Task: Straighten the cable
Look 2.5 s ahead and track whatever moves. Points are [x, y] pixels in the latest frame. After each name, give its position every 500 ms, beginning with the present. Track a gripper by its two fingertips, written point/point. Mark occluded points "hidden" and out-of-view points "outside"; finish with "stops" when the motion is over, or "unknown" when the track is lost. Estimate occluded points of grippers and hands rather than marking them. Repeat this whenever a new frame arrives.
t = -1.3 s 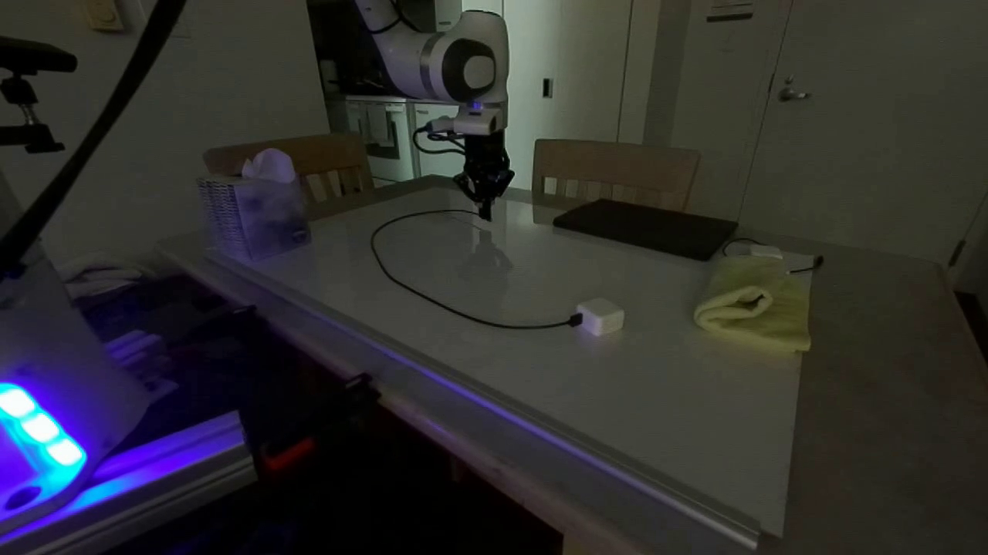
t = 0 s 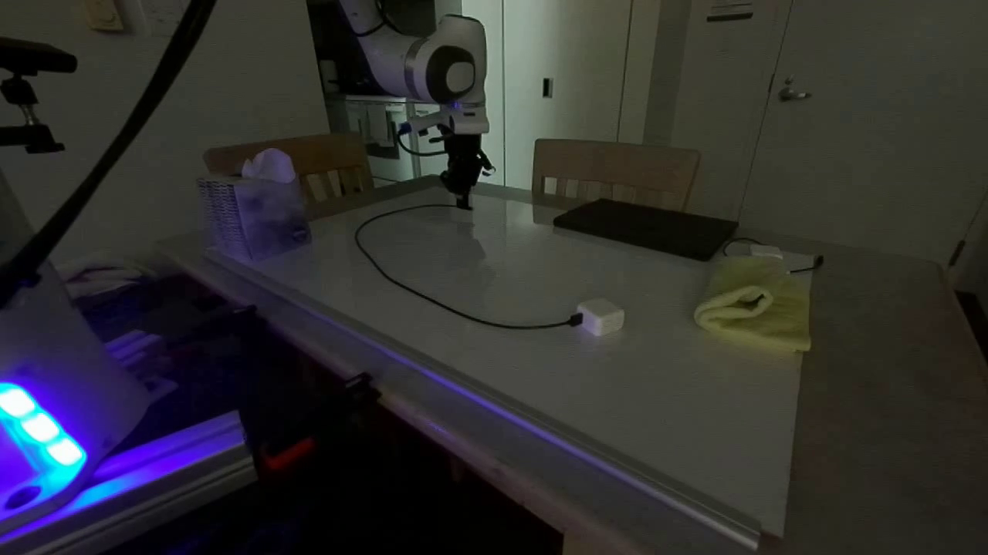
gripper: [462, 208]/[464, 207] [453, 200]/[453, 199] [427, 191]/[427, 190] [424, 191]/[423, 190] [403, 183]/[402, 182] [382, 185]/[380, 184]

